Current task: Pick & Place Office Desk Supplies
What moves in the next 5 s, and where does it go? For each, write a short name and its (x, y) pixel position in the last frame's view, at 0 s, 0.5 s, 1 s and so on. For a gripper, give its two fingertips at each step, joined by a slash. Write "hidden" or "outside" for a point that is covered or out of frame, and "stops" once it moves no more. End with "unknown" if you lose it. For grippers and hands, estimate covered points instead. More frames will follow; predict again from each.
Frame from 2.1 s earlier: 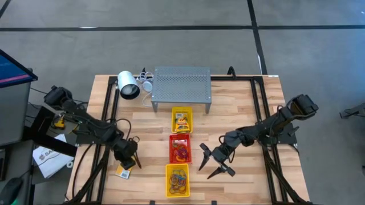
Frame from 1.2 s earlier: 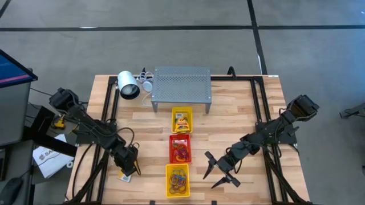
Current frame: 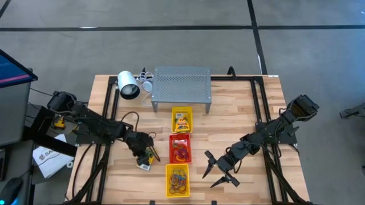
yellow crayon box: (147, 159) (147, 159) (147, 159) (147, 159) (147, 159) (147, 159) (147, 159) (148, 159) (155, 158) (158, 154) (157, 154)
robot's left gripper: (147, 161)/(149, 165) (153, 148)/(154, 152) (149, 138)/(150, 143) (140, 157)/(141, 162) (141, 162)/(141, 167) (142, 168)/(141, 174) (147, 168)/(146, 173) (148, 169)/(147, 174) (157, 164)/(157, 170) (161, 161)/(161, 166) (158, 151)/(157, 156)
robot's right gripper: (211, 188)/(203, 179) (211, 188)/(203, 179) (211, 188)/(203, 179) (208, 184)/(201, 175) (206, 182)/(199, 173) (206, 182)/(199, 174) (207, 184)/(200, 175) stops

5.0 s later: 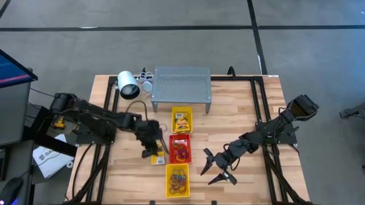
robot's left gripper: (158, 151)/(157, 156) (157, 139)/(158, 142) (157, 141)/(157, 144) (158, 139)/(158, 143) (158, 141)/(158, 145) (158, 144)/(158, 148) (158, 144)/(158, 147) (158, 144)/(158, 146) (156, 147)/(157, 149) stops

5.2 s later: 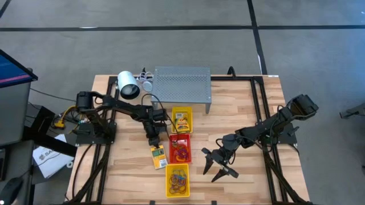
yellow crayon box: (159, 157) (158, 154) (157, 150) (157, 145) (160, 150) (162, 150) (163, 150) (164, 150) (166, 144) (168, 137) (170, 130)
robot's left gripper: (157, 148)/(157, 148) (155, 146)/(155, 146) (152, 144)/(152, 144) (154, 143)/(154, 143) (156, 148)/(156, 148) (159, 147)/(159, 147) (159, 146)/(159, 146) (160, 146)/(160, 146) (163, 142)/(162, 145) (163, 138)/(161, 141) (160, 132)/(156, 137)
robot's right gripper: (211, 183)/(204, 175) (209, 180)/(202, 173) (196, 163)/(192, 155) (180, 154)/(177, 146) (169, 151)/(166, 143) (167, 152)/(164, 144) (166, 150)/(165, 146) (166, 149)/(165, 148) (166, 149)/(166, 148) (166, 148)/(166, 147) (170, 133)/(170, 132)

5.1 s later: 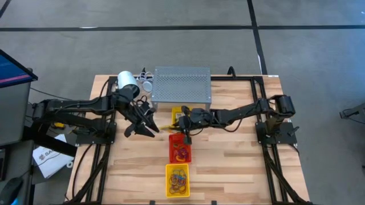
yellow crayon box: (171, 128) (179, 123) (184, 120) stops
robot's left gripper: (159, 132)/(155, 137) (160, 132)/(156, 137) (160, 132)/(156, 136) (160, 131)/(157, 136) (160, 132)/(156, 136) (162, 131)/(158, 137) (148, 122)/(144, 129) (150, 119)/(147, 126) (151, 120)/(148, 127) (159, 123)/(156, 129) (159, 130)/(156, 136)
robot's right gripper: (171, 129)/(171, 128) (176, 121)/(177, 120) (181, 116)/(181, 115) (181, 119)/(182, 116) (180, 128)/(180, 120) (177, 136)/(175, 125) (199, 121)/(195, 111) (217, 122)/(213, 113) (212, 129)/(208, 120) (199, 136)/(196, 127) (193, 144)/(191, 136)

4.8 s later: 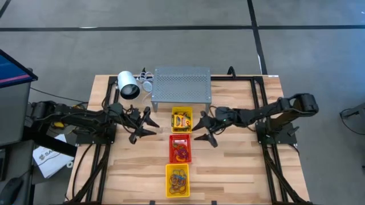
red basket with colorful rings: (180, 149) (180, 149) (180, 149) (180, 149) (179, 149) (166, 150) stops
robot's right gripper: (194, 139)/(191, 131) (194, 144)/(192, 135) (197, 147)/(196, 139) (194, 148)/(194, 146) (188, 148)/(188, 146) (177, 149)/(177, 147) (177, 147)/(177, 145) (181, 141)/(181, 134) (183, 137)/(183, 129) stops

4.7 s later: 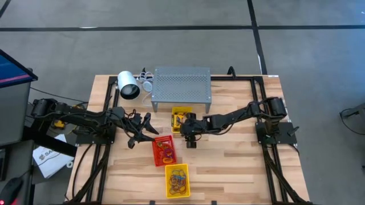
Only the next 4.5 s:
yellow crayon box: (182, 121) (182, 121) (182, 121) (183, 119) (183, 120) (185, 125) (187, 127) (188, 126) (188, 124) (187, 122)
yellow basket with crayon boxes: (182, 120) (182, 120) (182, 120) (182, 118) (183, 119) (184, 124) (187, 127) stops
robot's right gripper: (181, 135)/(182, 128) (181, 134)/(181, 129) (182, 134)/(182, 129) (182, 130)/(182, 129) (183, 132)/(183, 131) (185, 137)/(185, 137) (187, 138)/(187, 138) stops

